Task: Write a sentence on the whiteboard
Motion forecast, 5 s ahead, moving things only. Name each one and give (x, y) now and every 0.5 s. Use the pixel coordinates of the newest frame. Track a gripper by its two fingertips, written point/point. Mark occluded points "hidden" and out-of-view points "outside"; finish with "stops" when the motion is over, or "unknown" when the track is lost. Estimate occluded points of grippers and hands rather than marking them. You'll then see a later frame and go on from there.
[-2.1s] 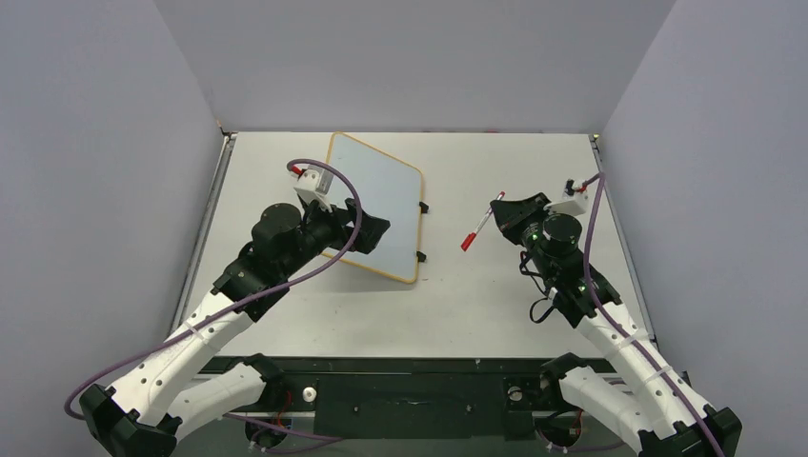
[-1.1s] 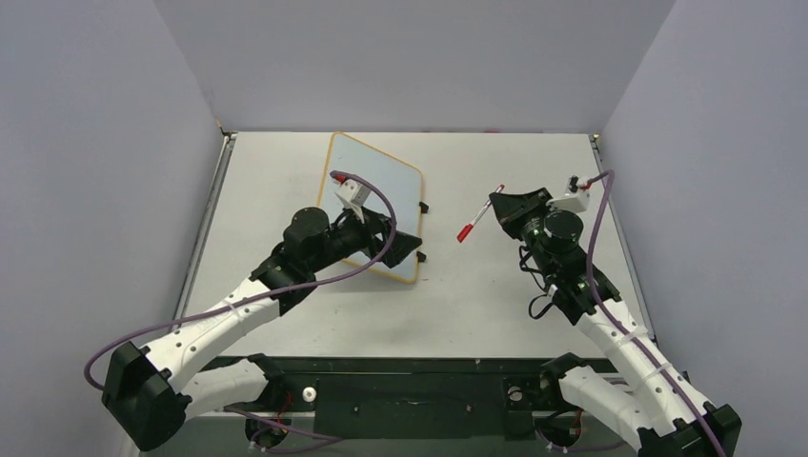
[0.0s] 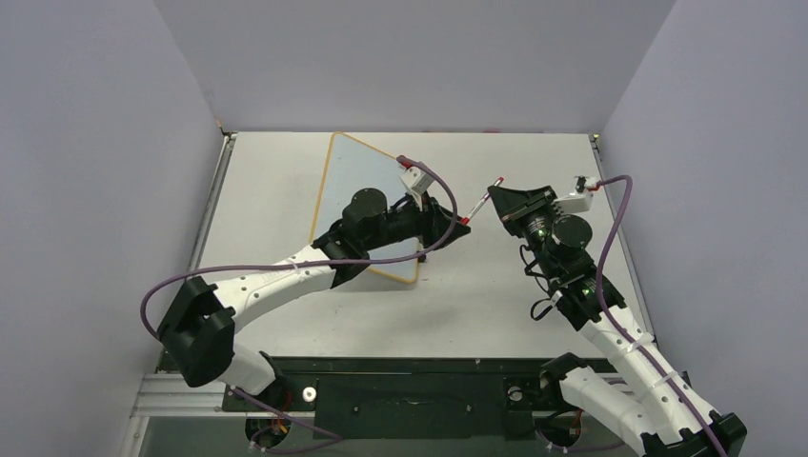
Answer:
white marker pen: (485, 198) (489, 201) (480, 207) (477, 217) (478, 221) (478, 224) (476, 226) (476, 227) (486, 225) (500, 221) (530, 226)
red marker cap: (463, 223) (463, 221) (450, 225) (443, 230) (443, 232) (443, 232) (442, 231) (442, 231) (439, 235) (435, 241) (447, 242)
robot's left gripper: (464, 221)/(470, 227) (468, 222)/(470, 224) (454, 223)/(455, 227) (450, 229)/(451, 233) (449, 231)/(449, 235) (446, 231)/(447, 235) (446, 230)/(446, 235) (446, 231)/(447, 235) (446, 236)/(446, 240) (438, 242)/(439, 246) (454, 247)/(456, 250)
robot's right gripper: (491, 188)/(492, 190) (478, 192)/(491, 201) (464, 210)/(471, 210) (456, 217)/(459, 214) (451, 220)/(453, 218) (451, 224)/(454, 222) (449, 227)/(452, 225) (450, 227)/(452, 226) (452, 231)/(454, 231) (485, 216)/(488, 218) (520, 218)/(523, 220)

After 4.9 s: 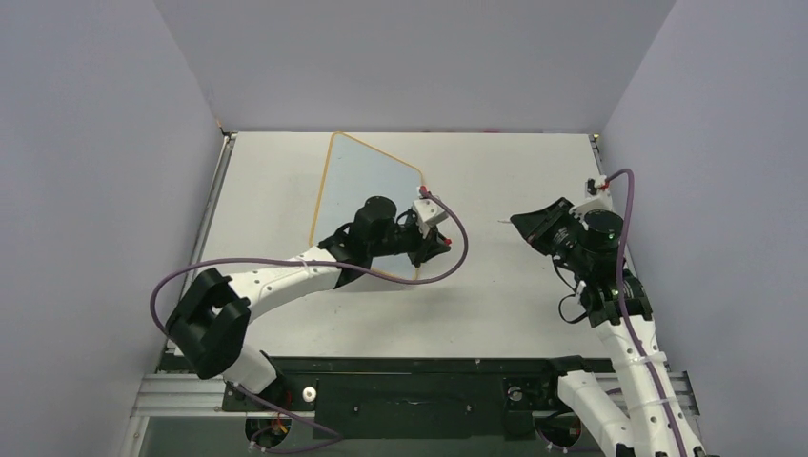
yellow-framed whiteboard: (370, 208) (370, 208) (370, 208) (370, 208) (370, 208) (370, 208) (370, 208) (380, 210) (407, 218) (421, 224) (426, 228)
white marker pen: (528, 225) (552, 232) (554, 236) (555, 236) (554, 238) (550, 242) (550, 242) (550, 242) (550, 243) (546, 240) (541, 234)
red marker cap: (447, 242) hidden hidden (477, 280) stops
robot's left gripper: (449, 244)/(451, 247) (481, 285)/(484, 288) (475, 274)/(487, 281) (464, 252)/(480, 262) (367, 177)/(391, 181) (303, 169)/(335, 164) (320, 171)/(346, 164) (352, 168)/(374, 166) (396, 171)/(415, 178) (431, 186)/(448, 199) (406, 156)/(426, 165)
robot's right gripper: (513, 218)/(516, 220) (538, 224)/(541, 226) (541, 227)/(544, 229) (542, 228)/(545, 230) (541, 230)/(545, 232) (537, 234)/(540, 236) stops

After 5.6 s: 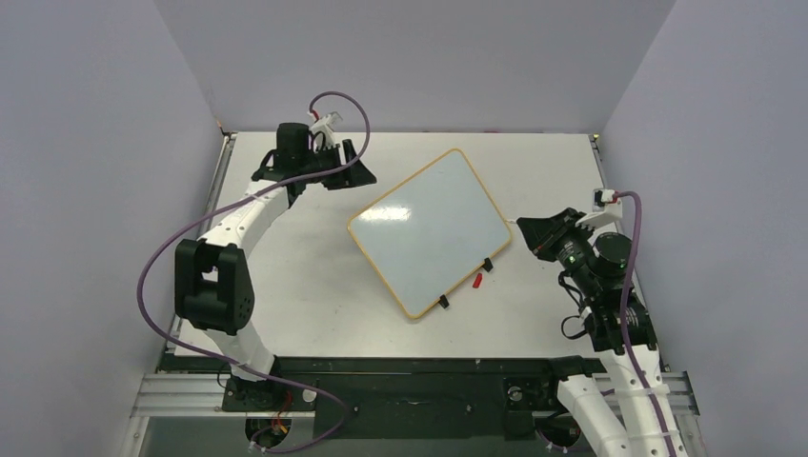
white marker pen: (534, 227) (523, 227) (515, 233) (496, 234) (456, 235) (424, 235) (405, 233) (405, 228) (401, 227) stops
robot's left gripper: (361, 180)/(375, 179) (375, 184)/(383, 183) (386, 205)/(394, 205) (395, 204)/(396, 204) stops
robot's right gripper: (519, 219)/(523, 220) (508, 219)/(511, 219) (499, 227)/(502, 228) (484, 226)/(487, 226) (436, 234)/(438, 232) (400, 232)/(403, 231) (388, 229)/(391, 227) (389, 225)/(392, 223) (385, 223)/(389, 222) stops

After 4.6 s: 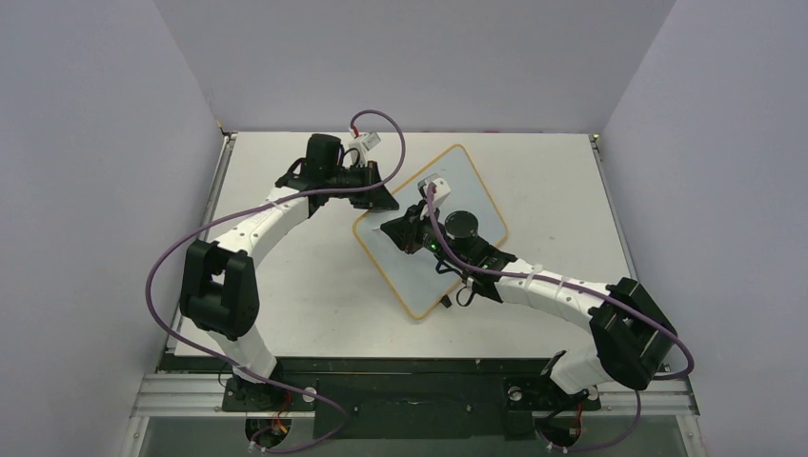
white marker pen: (399, 228) (398, 228) (401, 224) (405, 222) (405, 225) (402, 225) (400, 225) (401, 228) (413, 244) (435, 249) (428, 239)
robot's right gripper: (382, 225)/(385, 224) (383, 224)/(386, 222) (389, 216)/(392, 214) (392, 215)/(396, 214) (392, 216)/(395, 215) (387, 222)/(391, 220) (385, 219)/(388, 218) (385, 219)/(389, 218) (399, 237)/(402, 236) (421, 241)/(425, 239) (416, 236)/(420, 234)

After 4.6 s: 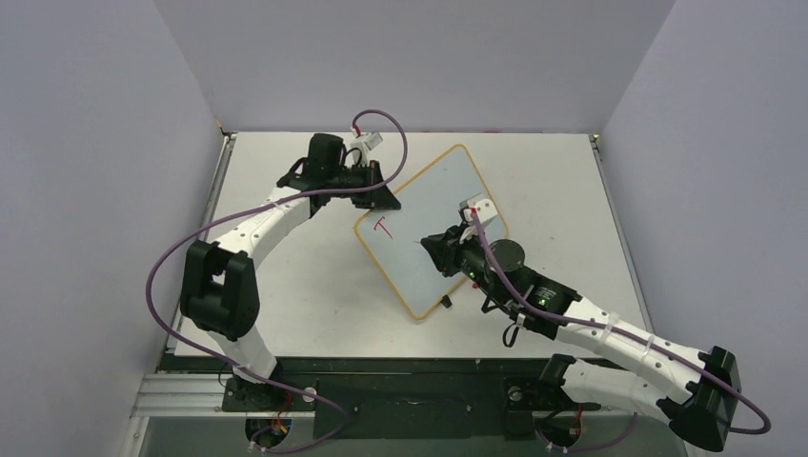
white marker pen: (437, 247) (427, 238) (420, 229) (420, 222) (418, 220) (417, 221) (414, 225) (418, 235) (423, 234) (422, 226) (419, 218)
robot's right gripper: (423, 239)/(427, 237) (415, 233)/(419, 232) (407, 221)/(411, 220) (411, 212)/(415, 210) (409, 211)/(414, 209) (407, 212)/(411, 211) (401, 217)/(405, 216) (406, 229)/(410, 227) (415, 227)/(419, 226) (409, 215)/(414, 213) (407, 212)/(411, 210)

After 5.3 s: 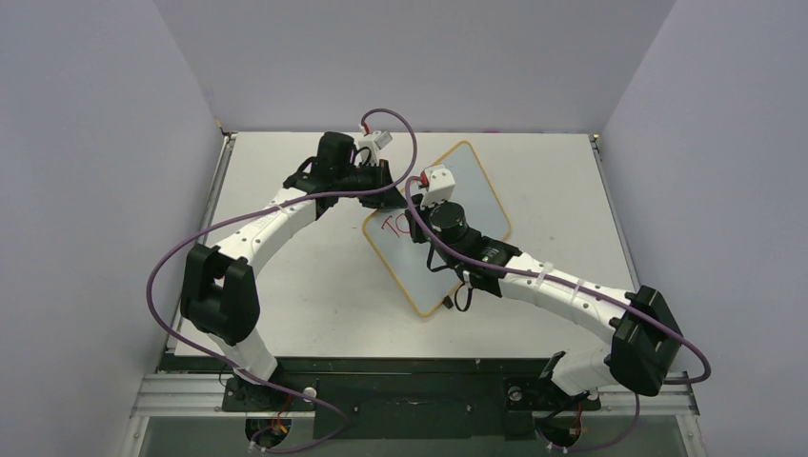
white marker pen: (419, 218) (434, 211) (442, 210) (438, 208) (434, 206) (429, 210) (432, 218) (432, 210) (433, 203) (434, 201) (438, 210)
robot's right gripper: (407, 212)/(411, 210) (425, 203)/(429, 201) (433, 203)/(437, 202) (428, 202)/(432, 201) (424, 200)/(428, 199) (415, 203)/(419, 202) (422, 212)/(426, 211) (430, 213)/(434, 211) (425, 197)/(429, 196) (422, 191)/(426, 190) (428, 204)/(432, 203)

